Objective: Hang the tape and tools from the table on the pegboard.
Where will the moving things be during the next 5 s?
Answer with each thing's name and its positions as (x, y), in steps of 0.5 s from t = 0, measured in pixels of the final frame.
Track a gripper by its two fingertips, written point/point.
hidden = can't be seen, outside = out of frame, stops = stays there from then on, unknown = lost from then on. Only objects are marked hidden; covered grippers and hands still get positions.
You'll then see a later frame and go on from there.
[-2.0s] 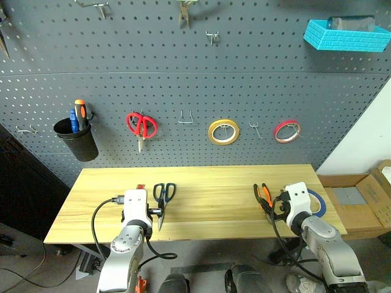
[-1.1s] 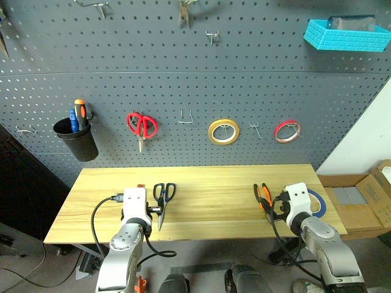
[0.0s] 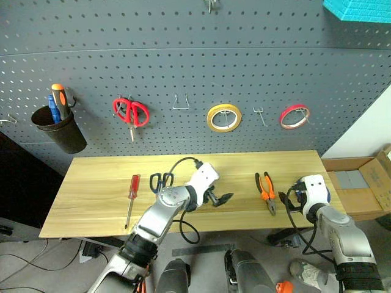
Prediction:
blue tape roll: (313, 193) (310, 181) (307, 178) (294, 167) (278, 153) (263, 140) (263, 135) (263, 131) (256, 124) (262, 118) (266, 115)
orange and black pliers: (266, 192) (266, 183) (265, 181) (265, 185) (266, 190) (266, 194) (267, 195) (267, 195) (267, 192) (270, 187) (269, 184)
blue-handled scissors: (160, 192) (155, 187) (152, 187) (155, 189) (159, 191) (162, 193) (164, 194) (163, 195) (163, 192) (161, 189) (159, 186)
red-handled screwdriver: (133, 197) (125, 193) (122, 193) (126, 195) (130, 196) (135, 198) (136, 198) (135, 199) (136, 197) (133, 193) (129, 191)
left gripper: (216, 179)/(233, 194) (252, 179)/(268, 200) (255, 178)/(271, 198) (238, 172)/(255, 191) (218, 166)/(237, 184) (197, 161)/(219, 176) (201, 154)/(223, 171) (205, 156)/(226, 174) (206, 187)/(217, 212) (208, 181)/(221, 206) (206, 182)/(220, 206)
right gripper: (279, 192)/(304, 186) (287, 187)/(307, 182) (288, 181)/(304, 179) (277, 174)/(287, 170) (262, 165)/(269, 160) (246, 156)/(251, 149) (245, 160)/(257, 149) (244, 168)/(263, 153) (256, 184)/(278, 179) (260, 178)/(278, 175) (260, 173)/(277, 171)

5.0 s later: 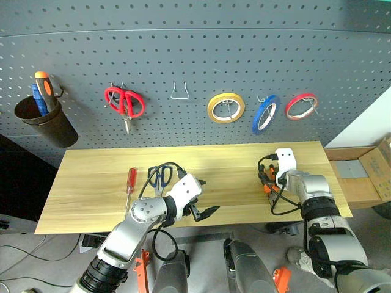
blue tape roll: (266, 115) (266, 114) (267, 114) (276, 115) (281, 117) (280, 117) (276, 116) (273, 116) (270, 115) (272, 114) (275, 114)
orange and black pliers: (269, 184) (262, 185) (233, 162) (204, 94) (202, 63) (200, 81) stops
blue-handled scissors: (159, 186) (159, 185) (159, 185) (166, 182) (167, 182) (167, 182) (166, 182) (165, 181) (164, 181) (163, 180) (160, 178)
red-handled screwdriver: (129, 191) (130, 190) (130, 189) (137, 184) (139, 184) (139, 184) (138, 184) stops
left gripper: (206, 182)/(220, 206) (206, 179)/(222, 202) (195, 186)/(217, 203) (150, 156)/(181, 162) (148, 131)/(180, 136) (159, 131)/(189, 137) (148, 152)/(179, 156) (138, 173)/(169, 175) (136, 190)/(164, 190) (148, 189)/(163, 190) (154, 188)/(159, 189)
right gripper: (260, 173)/(277, 171) (252, 170)/(267, 168) (225, 159)/(241, 151) (196, 88)/(217, 76) (192, 55)/(215, 41) (190, 85)/(210, 71) (192, 134)/(206, 113) (193, 183)/(201, 155) (196, 218)/(199, 185) (194, 215)/(198, 183) (196, 207)/(201, 176)

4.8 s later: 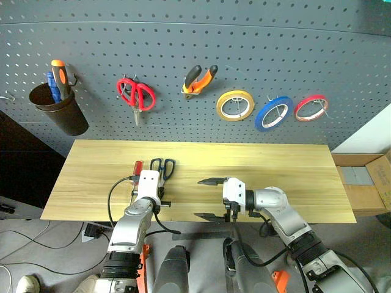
blue tape roll: (274, 114) (277, 114) (274, 118) (273, 122) (272, 126) (270, 123) (270, 119) (269, 115) (273, 110) (272, 110) (278, 116)
orange and black pliers: (197, 82) (202, 81) (205, 85) (205, 92) (205, 98) (203, 94) (200, 89) (198, 84) (195, 78) (195, 76) (208, 81)
blue-handled scissors: (161, 179) (158, 178) (131, 132) (137, 127) (142, 121) (141, 118) (138, 112) (135, 105) (131, 101) (129, 100) (144, 101)
red-handled screwdriver: (135, 183) (137, 181) (139, 183) (140, 186) (141, 190) (139, 188) (137, 186) (135, 184) (132, 183) (127, 183) (77, 134)
left gripper: (156, 188)/(161, 189) (152, 189)/(156, 190) (123, 151)/(129, 153) (129, 146)/(135, 147) (134, 140)/(141, 141) (129, 150)/(142, 152) (119, 161)/(142, 162) (110, 172)/(141, 173) (119, 172)/(139, 173) (124, 173)/(134, 174) (73, 122)/(81, 123)
right gripper: (194, 214)/(197, 183) (200, 196)/(207, 165) (197, 150)/(216, 126) (198, 146)/(216, 122) (199, 143)/(217, 118) (192, 155)/(208, 129) (182, 171)/(195, 144) (173, 187)/(183, 158) (174, 185)/(185, 158) (172, 184)/(183, 156) (153, 155)/(170, 128)

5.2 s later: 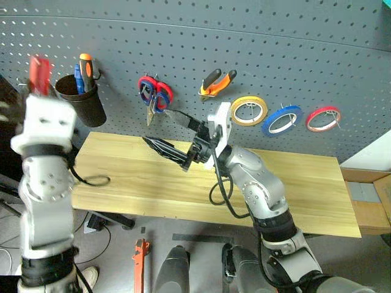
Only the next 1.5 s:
red-handled screwdriver: (45, 101) (30, 36) (55, 49) (61, 69)
left gripper: (38, 89)/(47, 89) (22, 21)/(31, 20) (52, 44)/(59, 42) (58, 68)/(66, 66)
right gripper: (142, 137)/(164, 110) (131, 121)/(155, 93) (129, 126)/(153, 98) (131, 127)/(156, 100)

